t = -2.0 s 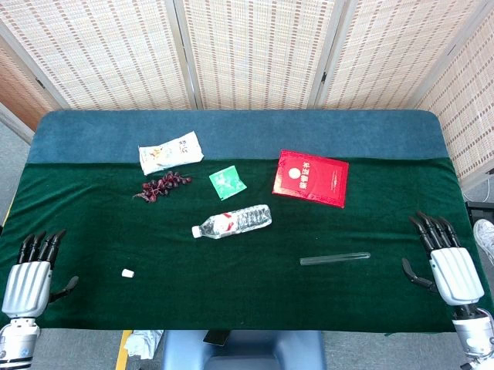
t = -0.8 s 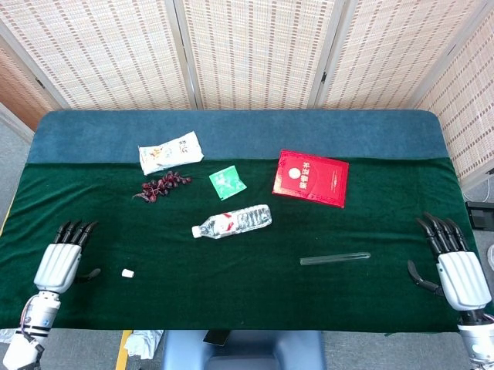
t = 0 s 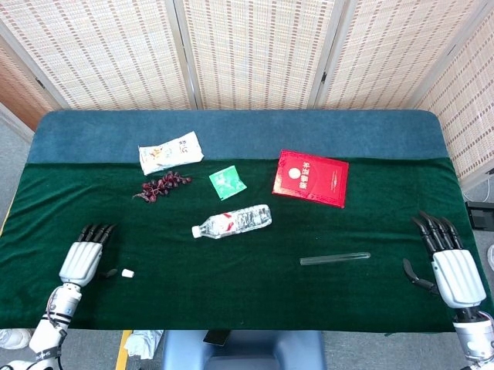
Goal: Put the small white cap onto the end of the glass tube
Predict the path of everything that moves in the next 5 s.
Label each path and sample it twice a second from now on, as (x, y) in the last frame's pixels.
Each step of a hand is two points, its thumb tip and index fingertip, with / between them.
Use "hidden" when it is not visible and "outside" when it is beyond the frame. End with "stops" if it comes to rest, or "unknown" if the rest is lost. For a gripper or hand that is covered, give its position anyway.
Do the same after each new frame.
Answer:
left robot hand: (116, 271)/(116, 224) (123, 271)/(123, 225) (130, 270)/(133, 226) (132, 272)/(135, 226) (128, 276)/(132, 234) (129, 282)/(135, 250) (136, 283)/(141, 260) (137, 283)/(141, 267) (136, 280)/(138, 269) (135, 279)/(136, 269) (134, 276)/(136, 266)

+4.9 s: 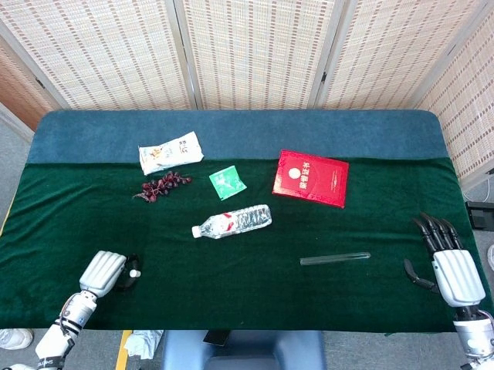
small white cap: (135, 274) (134, 267) (133, 270) (132, 270) (130, 271) (128, 269) (128, 266) (129, 251) (137, 242) (157, 246) (171, 251)
clear glass tube: (335, 258) (335, 258) (335, 258) (335, 258) (336, 259) (333, 260) (328, 263) (300, 267) (271, 266) (242, 261) (229, 259)
left robot hand: (134, 278)/(136, 267) (134, 271)/(135, 261) (131, 275)/(133, 264) (131, 275)/(132, 264) (129, 275)/(130, 264) (127, 274)/(128, 263) (127, 271)/(127, 260) (127, 256)/(127, 245) (134, 247)/(134, 236) (154, 251)/(156, 239) (168, 256)/(170, 245)
right robot hand: (405, 260)/(413, 218) (377, 261)/(377, 227) (345, 265)/(345, 241) (335, 266)/(337, 244) (330, 264)/(332, 248) (326, 263)/(329, 247) (320, 265)/(323, 248) (293, 271)/(293, 252) (263, 271)/(263, 251) (234, 267)/(234, 247) (221, 264)/(222, 246)

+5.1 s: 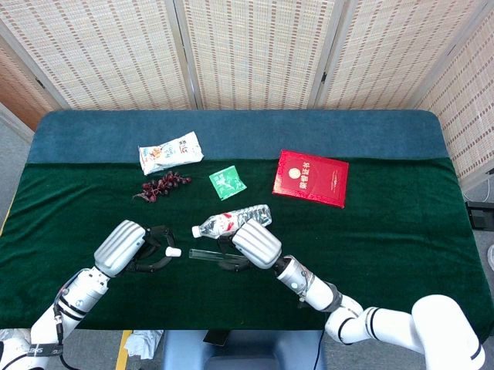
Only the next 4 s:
small white cap: (173, 252) (177, 253) (179, 254) (180, 255) (180, 255) (185, 254) (202, 259) (215, 268) (217, 275)
clear glass tube: (227, 258) (222, 260) (217, 260) (215, 260) (214, 260) (219, 260) (236, 262) (248, 267) (247, 262)
left robot hand: (170, 257)/(172, 246) (174, 259)/(175, 247) (175, 259)/(178, 248) (177, 260)/(179, 248) (177, 260)/(180, 248) (173, 258)/(179, 239) (158, 255)/(167, 210) (143, 252)/(149, 206) (140, 252)/(144, 206)
right robot hand: (219, 264)/(221, 246) (215, 265)/(217, 247) (212, 266)/(214, 247) (209, 265)/(212, 247) (206, 266)/(209, 247) (211, 265)/(213, 247) (230, 267)/(229, 249) (244, 271)/(238, 253) (250, 264)/(236, 245)

